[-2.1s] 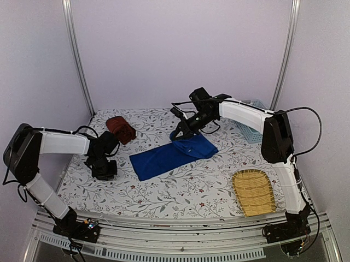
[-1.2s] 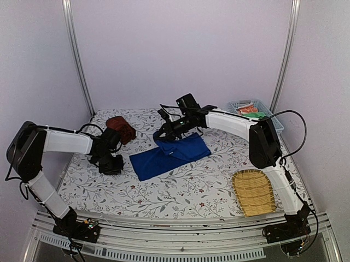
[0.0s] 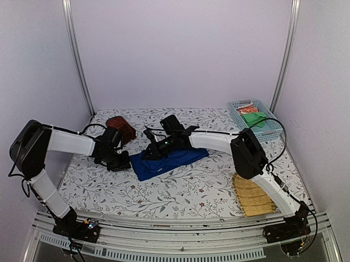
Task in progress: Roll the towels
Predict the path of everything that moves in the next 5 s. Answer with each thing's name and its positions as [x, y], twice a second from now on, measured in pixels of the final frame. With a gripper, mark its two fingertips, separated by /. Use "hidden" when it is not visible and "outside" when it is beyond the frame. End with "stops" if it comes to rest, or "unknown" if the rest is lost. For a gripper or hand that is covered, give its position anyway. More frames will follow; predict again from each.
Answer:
robot's left gripper: [127, 169]/[130, 168] [127, 170]/[130, 169] [126, 170]/[129, 169] [118, 174]/[124, 171] [128, 167]/[134, 164] [126, 158]/[133, 156] [130, 159]/[133, 159] [126, 150]/[126, 150] [121, 158]/[124, 157] [136, 160]/[141, 160] [145, 169]/[150, 172]
robot's right gripper: [141, 160]/[142, 160] [136, 161]/[137, 161] [131, 160]/[135, 161] [150, 143]/[153, 145] [182, 139]/[184, 139] [186, 142]/[188, 142] [187, 147]/[189, 146] [189, 152]/[191, 152] stops

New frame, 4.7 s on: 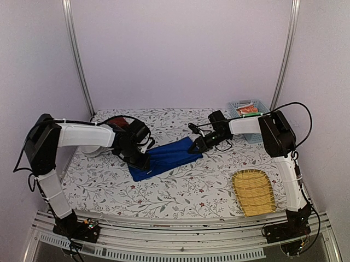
robot's left gripper: [144, 167]/[149, 169] [143, 170]/[148, 173] [143, 173]/[146, 174] [143, 172]/[144, 172] [141, 174]/[142, 175] [142, 179]/[142, 179] [141, 174]/[144, 177] [134, 167]/[137, 167] [135, 153]/[139, 153] [144, 140]/[150, 142] [134, 150]/[139, 151]
robot's right gripper: [189, 153]/[191, 152] [188, 153]/[190, 153] [188, 153]/[190, 153] [188, 153]/[190, 153] [188, 153]/[190, 153] [188, 153]/[190, 153] [188, 146]/[190, 146] [185, 142]/[187, 142] [198, 154]/[199, 154] [190, 172]/[192, 171] [184, 160]/[186, 159]

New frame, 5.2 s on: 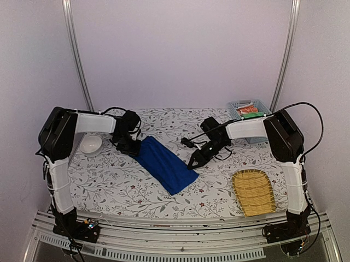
robot's left gripper: [132, 154]/[137, 155] [146, 142]/[150, 143] [143, 131]/[148, 132] [156, 176]/[160, 180] [156, 183]/[164, 192] [157, 183]/[162, 194] [160, 188]/[162, 197] [163, 191]/[163, 192] [167, 195]/[167, 196] stops
robot's right gripper: [188, 169]/[190, 168] [188, 187]/[189, 186] [189, 165]/[191, 163] [175, 145]/[178, 144] [190, 136]/[193, 136] [197, 135]/[200, 135] [206, 142]/[208, 141] [208, 155]/[209, 152] [195, 194]/[193, 187] [183, 200]/[181, 192] [179, 196]/[179, 192]

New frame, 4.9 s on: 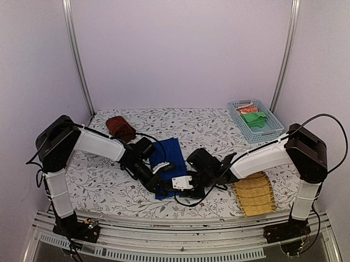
blue towel: [168, 169] [169, 169] [170, 170] [170, 172] [170, 174] [170, 173] [169, 173] [169, 173] [171, 173] [172, 174] [173, 178]
robot's left gripper: [166, 195]/[167, 195] [156, 190]/[161, 196] [161, 187]/[167, 197] [168, 195]/[169, 195] [165, 200]/[165, 200] [162, 196]/[164, 198] [162, 198]/[166, 205] [167, 196]/[170, 206] [176, 196]/[177, 199] [181, 202]/[181, 203] [178, 204]/[179, 205]
robot's right gripper: [180, 197]/[179, 190] [178, 198]/[178, 196] [179, 194]/[179, 193] [180, 196]/[180, 195] [180, 199]/[180, 199] [179, 197]/[179, 197] [179, 197]/[180, 197] [180, 197]/[180, 197] [182, 196]/[183, 197] [202, 164]/[203, 163] [210, 176]/[209, 170]

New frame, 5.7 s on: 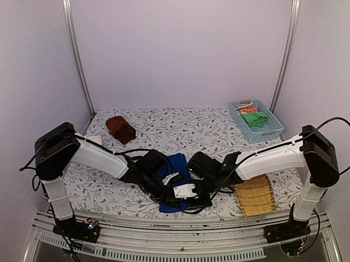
blue towel: [175, 183] [174, 182] [173, 181] [173, 180] [173, 180] [173, 180] [174, 180] [178, 181] [182, 185] [180, 187] [178, 187]
robot's left gripper: [179, 207]/[179, 207] [177, 207]/[178, 207] [155, 197]/[160, 199] [176, 202]/[180, 213] [173, 201]/[174, 212] [172, 197]/[174, 206] [176, 200]/[176, 202] [185, 203]/[185, 204] [185, 205]/[186, 206] [182, 206]/[182, 206] [181, 205]/[182, 205]
robot's right gripper: [186, 210]/[184, 201] [184, 209]/[183, 206] [182, 202]/[181, 201] [182, 200]/[182, 200] [182, 200]/[182, 200] [182, 200]/[182, 200] [184, 199]/[184, 198] [213, 123]/[213, 120] [212, 175]/[211, 171] [194, 207]/[192, 200] [190, 210]/[188, 202]

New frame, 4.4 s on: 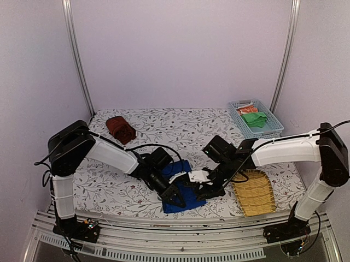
blue towel: [180, 187] [179, 187] [176, 186] [177, 186] [177, 185] [176, 182] [176, 182] [176, 182] [177, 182] [182, 185] [184, 188]
robot's left gripper: [183, 206]/[183, 206] [182, 205]/[182, 206] [177, 203]/[178, 203] [167, 194]/[169, 194] [168, 192]/[170, 192] [145, 166]/[153, 170] [168, 186]/[173, 198] [174, 193]/[175, 205] [177, 195]/[177, 200] [183, 199]/[184, 202] [188, 201]/[189, 202]
robot's right gripper: [197, 201]/[195, 194] [191, 210]/[189, 203] [185, 205]/[184, 202] [184, 205]/[184, 203] [183, 203]/[182, 201] [182, 198]/[182, 197] [183, 197]/[183, 197] [183, 197]/[183, 197] [184, 197]/[184, 197] [200, 161]/[198, 158] [211, 190]/[210, 183]

